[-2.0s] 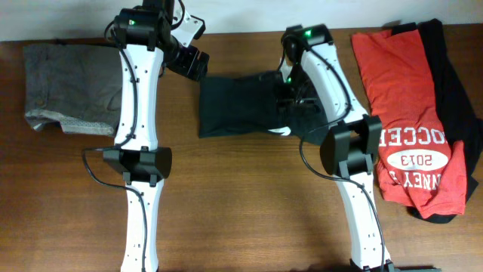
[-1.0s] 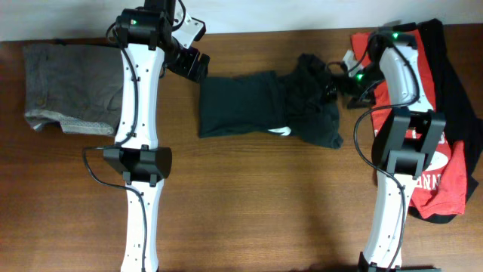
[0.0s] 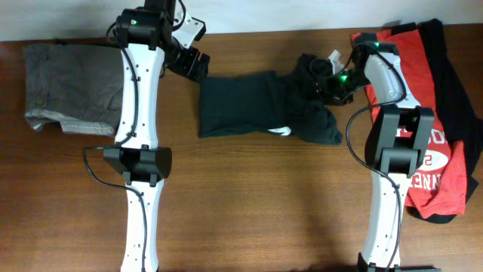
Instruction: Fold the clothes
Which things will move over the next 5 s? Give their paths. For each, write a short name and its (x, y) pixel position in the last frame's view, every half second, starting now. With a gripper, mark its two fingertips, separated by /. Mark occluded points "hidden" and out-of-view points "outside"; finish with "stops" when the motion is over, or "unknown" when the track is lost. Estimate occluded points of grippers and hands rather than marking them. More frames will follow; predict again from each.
black Nike shirt: (271, 104) (281, 104) (297, 106) (269, 104) (235, 103) (230, 102) (224, 100) (225, 99) (225, 99) (225, 99) (222, 102)
robot's left gripper: (176, 62)/(206, 74) (176, 63)/(206, 74) (176, 62)/(206, 74) (175, 59)/(206, 72) (175, 60)/(205, 72) (147, 49)/(180, 53) (100, 46)/(134, 39) (104, 47)/(136, 40) (104, 46)/(137, 40) (102, 50)/(136, 44) (102, 52)/(136, 46)
robot's right gripper: (308, 98)/(317, 102) (328, 103)/(328, 104) (337, 92)/(337, 92) (269, 90)/(269, 90) (232, 85)/(235, 84) (225, 86)/(229, 85) (185, 104)/(203, 95) (223, 105)/(240, 99) (220, 116)/(232, 110) (207, 123)/(217, 117) (182, 150)/(190, 143)

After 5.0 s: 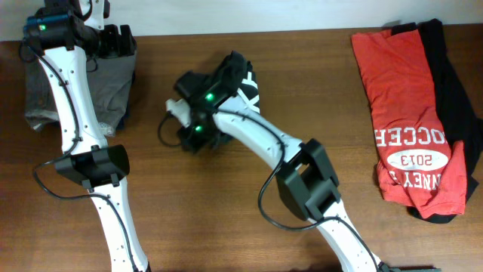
robot's right gripper: (182, 150)/(190, 143) (174, 124)/(190, 112) (216, 89)/(232, 87) (229, 83)/(246, 82) (231, 82)/(244, 81) (232, 76)/(233, 76) (185, 67)/(187, 67) (190, 83)/(211, 79) (212, 108)/(218, 106) (202, 118)/(202, 118) (181, 125)/(181, 125)

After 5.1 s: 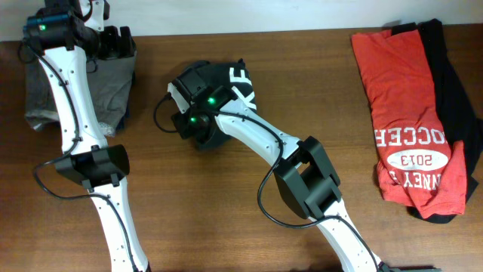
black Nike shirt: (219, 102) (219, 102) (219, 102) (225, 102) (234, 102) (241, 98) (220, 86) (179, 61) (86, 55) (77, 61) (75, 68)
robot's left gripper: (101, 54)/(136, 48) (102, 60)/(137, 53) (148, 87)/(176, 85) (187, 102)/(208, 103) (208, 97)/(222, 100) (225, 93)/(226, 93) (205, 75)/(207, 75) (161, 48)/(164, 47) (72, 42)/(74, 40) (59, 41)/(61, 38) (58, 83)/(64, 73)
robot's right gripper: (181, 126)/(181, 126) (205, 107)/(223, 101) (248, 81)/(274, 80) (269, 77)/(295, 78) (268, 77)/(295, 78) (278, 76)/(304, 79) (296, 72)/(320, 77) (296, 73)/(320, 77) (296, 82)/(320, 86) stops

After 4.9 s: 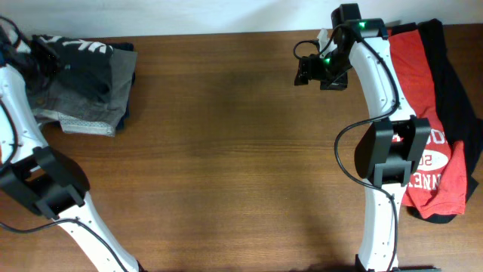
black Nike shirt: (75, 66) (75, 76) (75, 76) (73, 78) stops
robot's left gripper: (61, 72)/(63, 68) (48, 120)/(74, 97) (36, 105)/(70, 95) (41, 74)/(77, 72) (46, 91)/(82, 90) (25, 78)/(65, 76) (38, 39)/(82, 36) (59, 33)/(100, 31) stops
robot's right gripper: (296, 83)/(320, 87) (296, 82)/(320, 86) (295, 81)/(321, 85) (294, 80)/(321, 84) (293, 79)/(321, 83) (293, 75)/(323, 79) (313, 34)/(350, 32) (344, 27)/(389, 24) (354, 39)/(406, 22) (374, 6)/outside (344, 86)/(396, 66)

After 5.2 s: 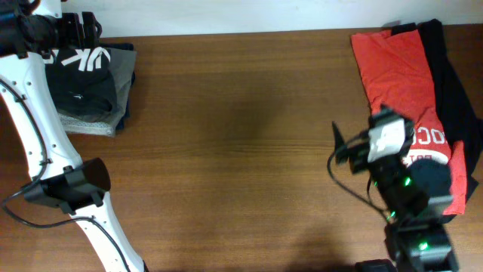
robot's left gripper: (59, 33)/(100, 31) (59, 33)/(100, 31) (59, 33)/(100, 31) (59, 33)/(100, 31) (59, 33)/(100, 31) (79, 16)/(119, 18) (130, 52)/(170, 62) (137, 113)/(177, 123) (132, 150)/(173, 158) (129, 163)/(171, 170) (129, 170)/(170, 176)
robot's right gripper: (334, 125)/(379, 108) (329, 163)/(370, 150) (332, 169)/(372, 159) stops

